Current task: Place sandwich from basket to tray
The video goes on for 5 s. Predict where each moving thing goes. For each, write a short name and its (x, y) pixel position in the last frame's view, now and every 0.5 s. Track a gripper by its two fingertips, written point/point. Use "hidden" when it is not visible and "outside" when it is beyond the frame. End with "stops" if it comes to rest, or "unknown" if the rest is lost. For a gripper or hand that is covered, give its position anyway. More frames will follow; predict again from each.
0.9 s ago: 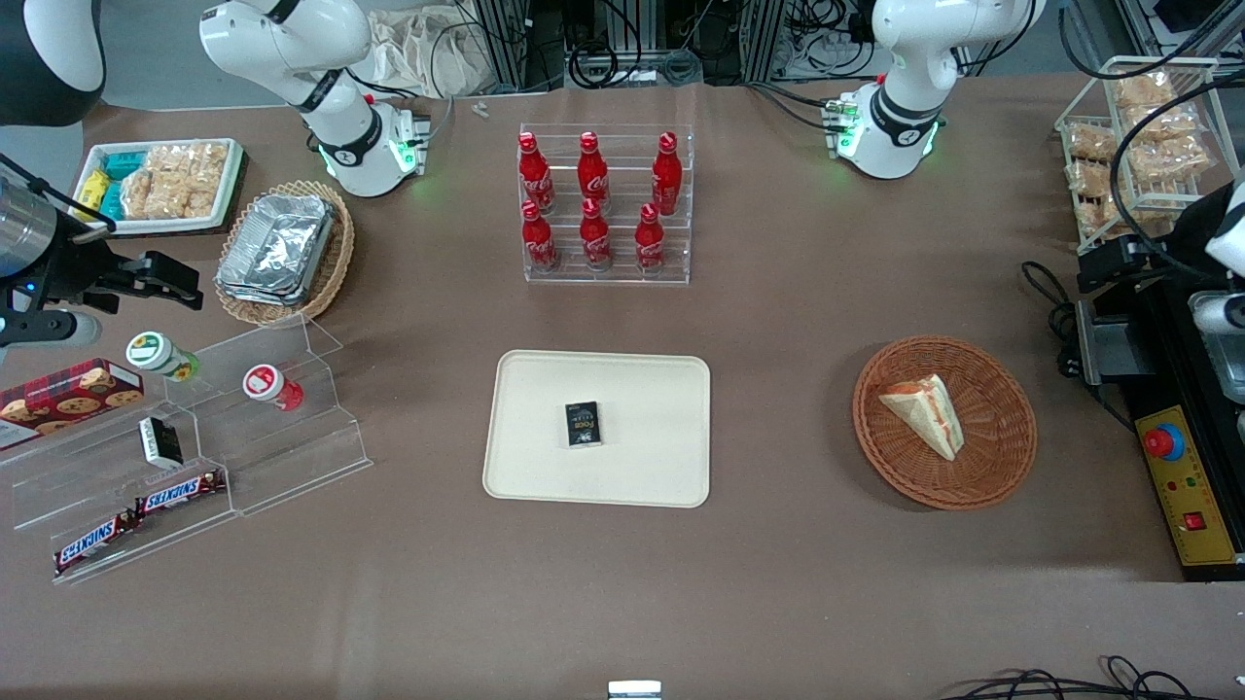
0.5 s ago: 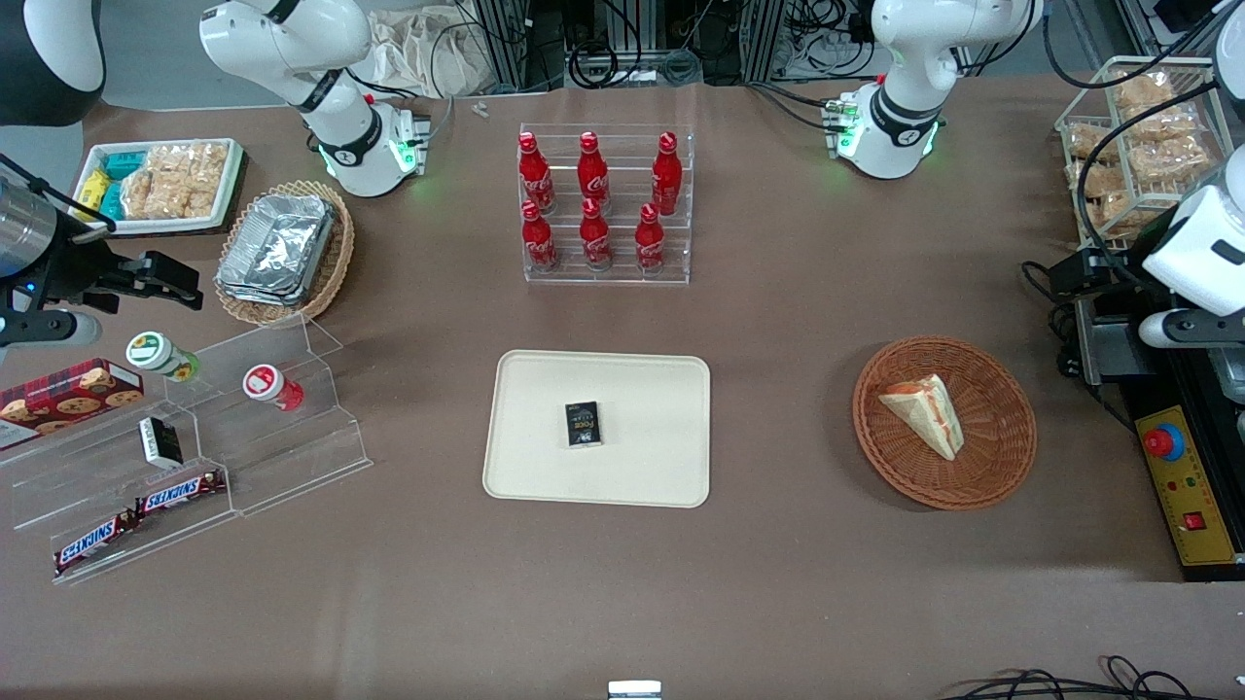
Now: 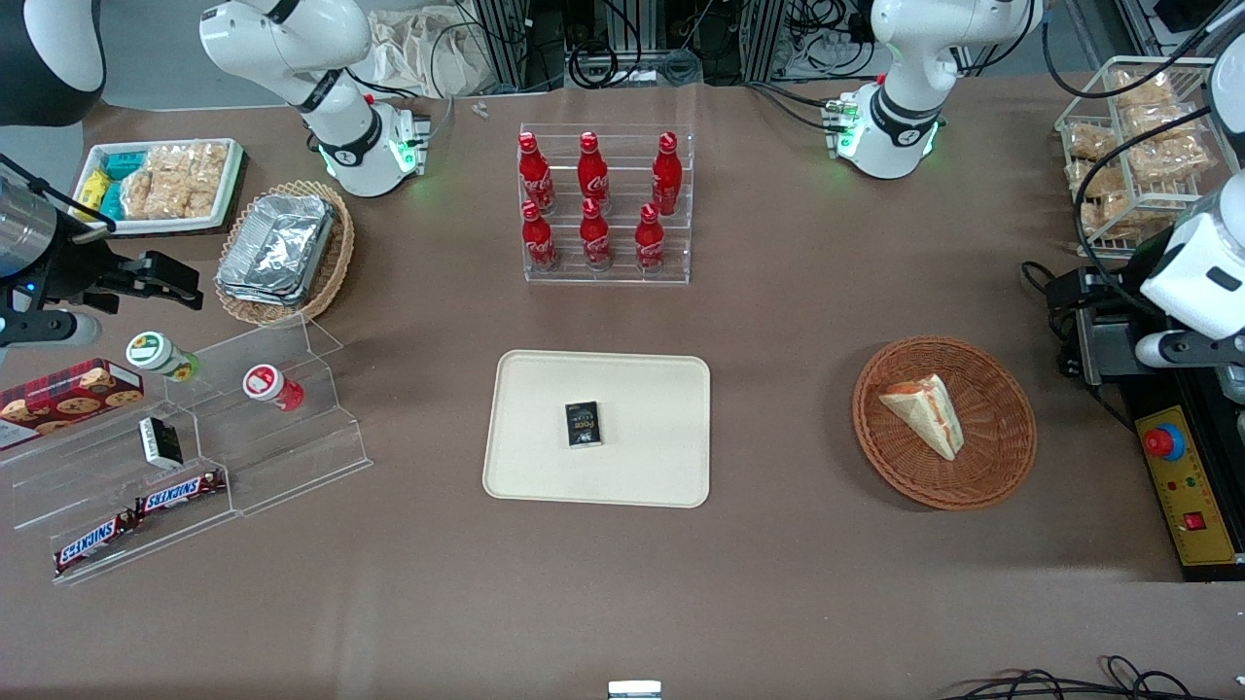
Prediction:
wrapped triangular sandwich: (928, 414) (928, 414) (928, 414) (928, 414) (928, 414) (928, 414) (950, 394) (985, 360) (888, 353) (759, 384) (727, 395)
gripper: (1055, 318)/(1139, 314) (1012, 346)/(1085, 342) (960, 372)/(1022, 365) (930, 392)/(984, 380) (924, 417)/(965, 394) (918, 430)/(950, 404) (937, 393)/(952, 382) (984, 355)/(994, 348) (888, 344)/(901, 341) (750, 365)/(763, 366) (694, 404)/(705, 405)

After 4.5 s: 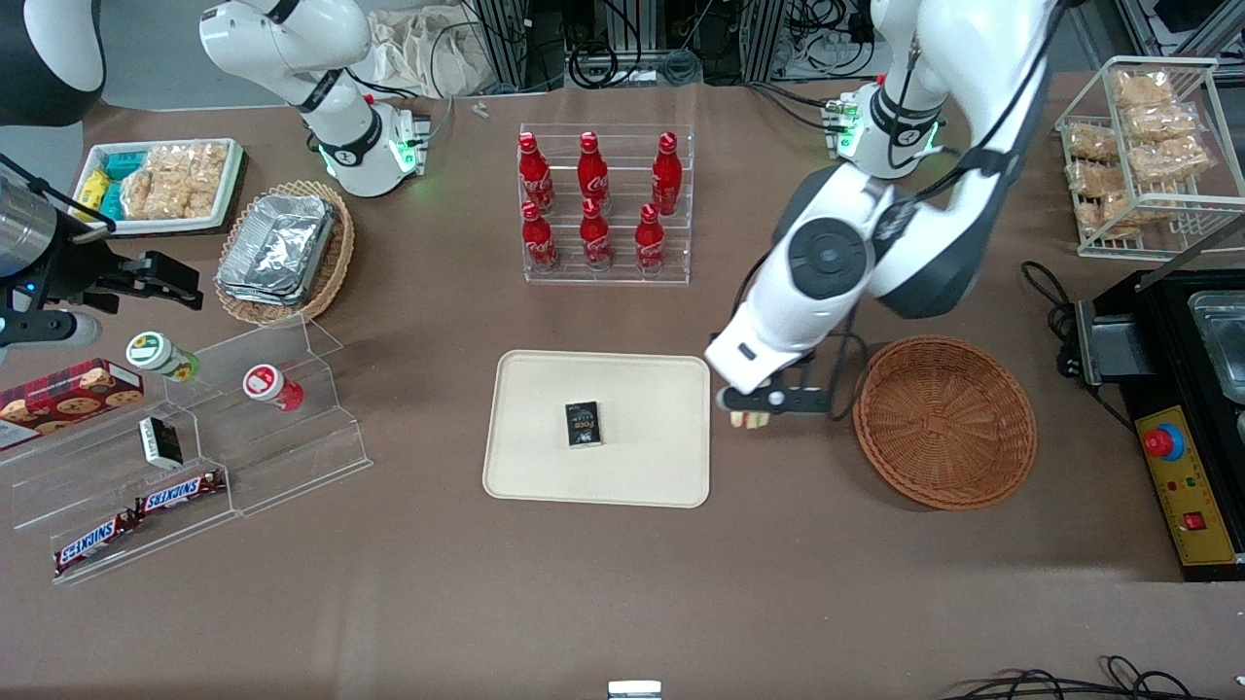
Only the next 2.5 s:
wrapped triangular sandwich: (749, 387) (725, 396) (701, 405) (677, 414) stops
gripper: (743, 370)/(756, 370) (691, 405)/(702, 407) (673, 411)/(683, 412) (665, 406)/(711, 408) (745, 354)/(811, 357) (922, 273)/(1003, 275)

